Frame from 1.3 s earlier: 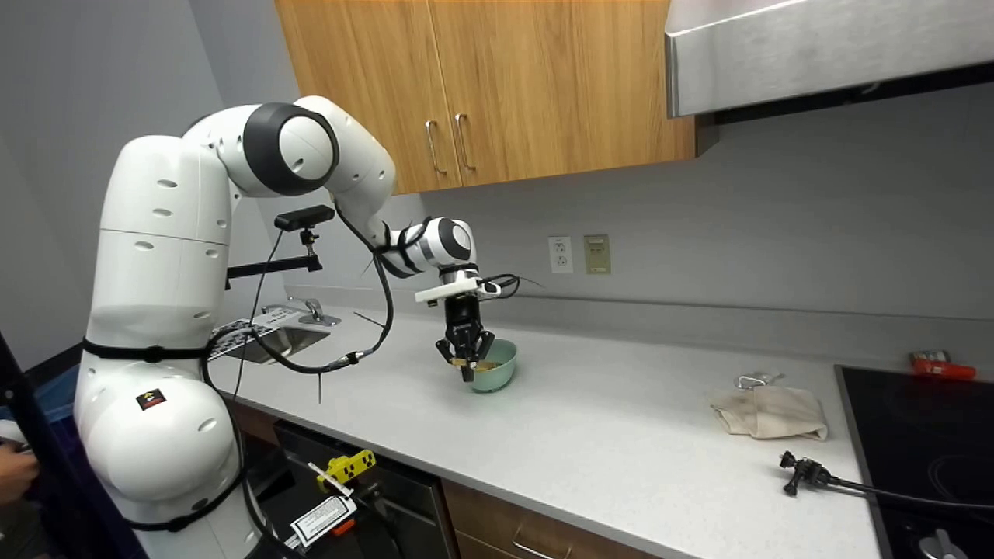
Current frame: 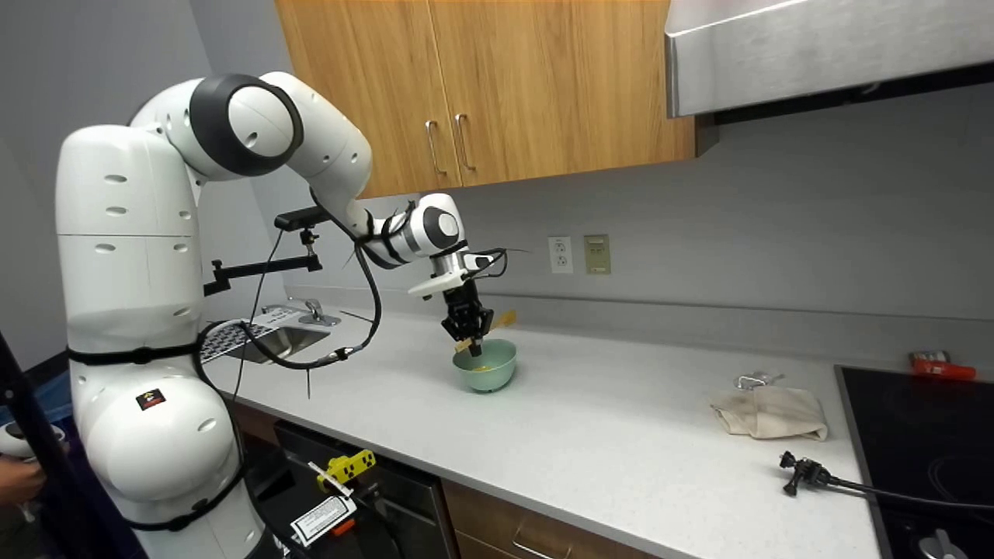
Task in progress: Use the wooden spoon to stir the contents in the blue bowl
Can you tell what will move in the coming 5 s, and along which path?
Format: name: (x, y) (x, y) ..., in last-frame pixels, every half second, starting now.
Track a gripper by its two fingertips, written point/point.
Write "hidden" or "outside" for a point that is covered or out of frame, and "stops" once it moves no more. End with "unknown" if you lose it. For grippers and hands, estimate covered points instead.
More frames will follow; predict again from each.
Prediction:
gripper: (479, 354)/(477, 355) (480, 374)/(478, 374) (475, 374)/(473, 374) (475, 361)/(473, 361) (464, 350)/(462, 350) (464, 353)/(461, 353) (473, 351)/(453, 351) (475, 347)/(446, 347) (468, 349)/(439, 349) (455, 351)/(426, 351) (436, 332)/(408, 334)

